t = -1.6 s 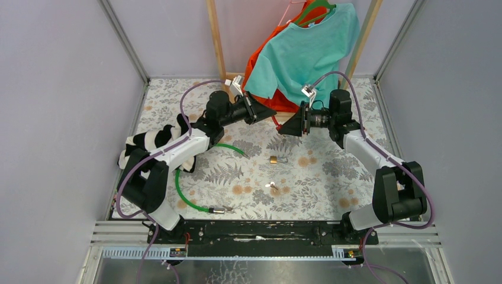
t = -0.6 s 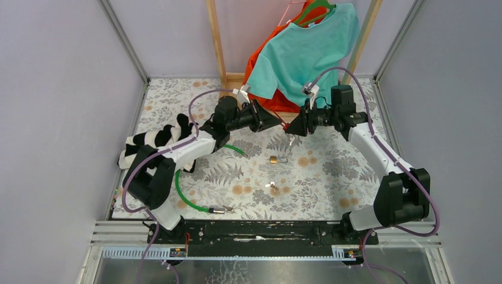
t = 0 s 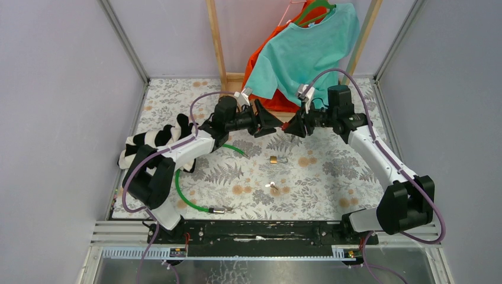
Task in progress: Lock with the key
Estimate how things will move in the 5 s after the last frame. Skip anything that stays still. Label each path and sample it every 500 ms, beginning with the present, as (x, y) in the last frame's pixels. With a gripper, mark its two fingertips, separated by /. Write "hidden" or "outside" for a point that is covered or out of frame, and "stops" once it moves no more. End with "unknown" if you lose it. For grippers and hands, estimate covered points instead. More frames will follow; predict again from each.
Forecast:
red cable padlock: (281, 124) (278, 125) (274, 124) (267, 121) (260, 117) (253, 113) (248, 112) (245, 116) stops
small grey keys: (291, 135) (288, 134) (283, 132) (278, 130) (273, 128) (266, 127) (263, 130) (260, 134) stops
robot's left gripper: (276, 128)/(282, 121) (276, 128)/(280, 123) (276, 129)/(279, 124) (277, 126)/(278, 124) (271, 125)/(272, 122) (256, 119)/(257, 118) (255, 119)/(255, 118) (251, 123)/(251, 123) stops
robot's right gripper: (285, 130)/(287, 124) (280, 131)/(283, 125) (278, 130)/(281, 124) (276, 129)/(280, 123) (273, 133)/(280, 121) (273, 126)/(280, 113) (268, 127)/(272, 118) (260, 130)/(261, 127) (258, 136)/(257, 134) stops

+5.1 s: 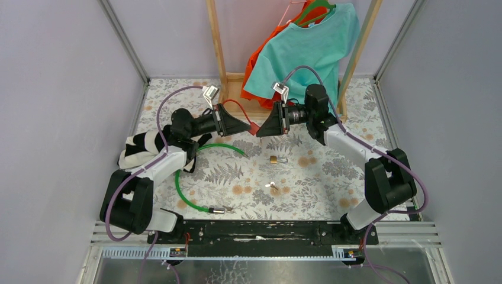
robot's right gripper: (256, 134)/(256, 134) (259, 133)/(260, 131) (261, 133)/(266, 127) (260, 132)/(263, 127) (260, 133)/(262, 129) (258, 135)/(259, 133) (258, 133)/(259, 131) (258, 133)/(260, 130) (264, 132)/(271, 122) (258, 137)/(264, 128) (258, 137)/(261, 130)

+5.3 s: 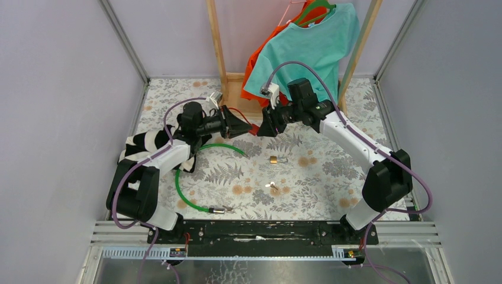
red cable padlock: (246, 122) (247, 122) (246, 121) (246, 123) (240, 121) (240, 122) (265, 137) (288, 150) (306, 160) (313, 163) (313, 162)
small grey keys: (260, 136) (260, 136) (260, 136) (260, 138) (268, 146) (290, 161) (316, 186) stops
robot's left gripper: (251, 128)/(252, 126) (252, 127)/(252, 125) (251, 127)/(252, 125) (250, 129)/(251, 127) (241, 124)/(242, 122) (245, 127)/(246, 126) (267, 143)/(269, 143) (287, 154)/(289, 154) (307, 170)/(309, 170) (309, 164)/(316, 165) (293, 156)/(305, 164)
robot's right gripper: (257, 134)/(260, 129) (257, 136)/(260, 131) (257, 134)/(258, 132) (259, 134)/(259, 134) (267, 143)/(267, 143) (291, 157)/(291, 157) (314, 186)/(315, 185) (315, 182)/(323, 170) (319, 161)/(332, 151) stops

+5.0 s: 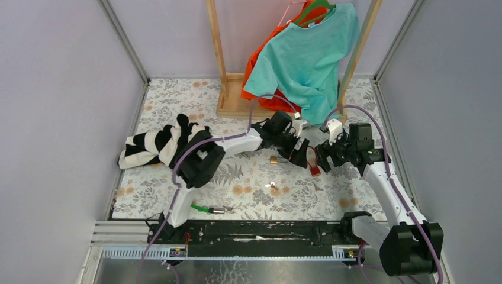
green cable lock: (205, 180) (205, 180) (205, 180) (210, 183) (220, 189) (230, 176) (235, 178) (246, 187) (252, 187) (261, 179) (261, 177)
shiny silver keys: (271, 186) (271, 186) (271, 186) (271, 186) (271, 186) (272, 181) (268, 168) stops
robot's left gripper: (293, 156)/(305, 164) (257, 141)/(266, 159) (233, 142)/(236, 157) (235, 149)/(236, 156) (232, 148)/(233, 149) (212, 139)/(213, 139) (220, 141)/(221, 142) (229, 150)/(230, 151) (228, 151)/(229, 152) (231, 147)/(232, 147) (227, 148)/(228, 148)
robot's right gripper: (317, 162)/(332, 151) (308, 158)/(322, 145) (307, 160)/(320, 147) (307, 161)/(320, 148) (307, 161)/(320, 148) (295, 168)/(304, 154) (281, 176)/(288, 161) (277, 179)/(287, 169) (285, 186)/(293, 173) (293, 179)/(304, 166) (293, 178)/(304, 167)

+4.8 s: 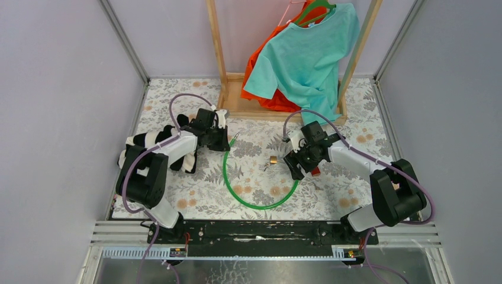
green cable lock: (261, 177) (260, 177) (263, 175) (268, 173) (273, 162) (257, 164) (257, 166) (267, 161) stops
robot's left gripper: (228, 148)/(229, 148) (228, 149)/(229, 149) (230, 148)/(232, 149) (237, 148)/(238, 149) (254, 140)/(254, 141) (267, 148)/(267, 148) (262, 151)/(262, 151) (235, 147)/(241, 152) (219, 153)/(229, 156) (224, 152)/(234, 154) (232, 150)/(235, 150)
robot's right gripper: (293, 178)/(305, 167) (292, 177)/(302, 169) (295, 172)/(300, 168) (298, 163)/(299, 162) (293, 139)/(294, 138) (287, 134)/(289, 133) (288, 132)/(290, 131) (299, 126)/(301, 125) stops

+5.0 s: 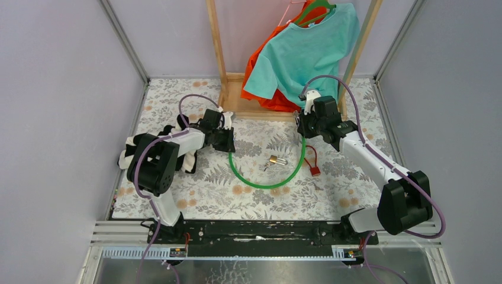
green cable lock: (269, 158) (270, 158) (280, 160) (283, 162) (287, 162) (291, 164) (295, 165) stops
robot's left gripper: (233, 150)/(235, 150) (245, 139)/(247, 140) (269, 142)/(270, 143) (273, 144)/(274, 145) (276, 147)/(277, 148) (278, 149)/(279, 149) (280, 150)/(281, 150) (279, 153)/(280, 152) stops
robot's right gripper: (300, 129)/(302, 129) (295, 132)/(297, 131) (290, 131)/(292, 130) (289, 134)/(291, 132) (289, 135)/(291, 134) (289, 136)/(291, 134) (290, 136)/(291, 134) (290, 136)/(292, 135) (289, 137)/(291, 135) stops

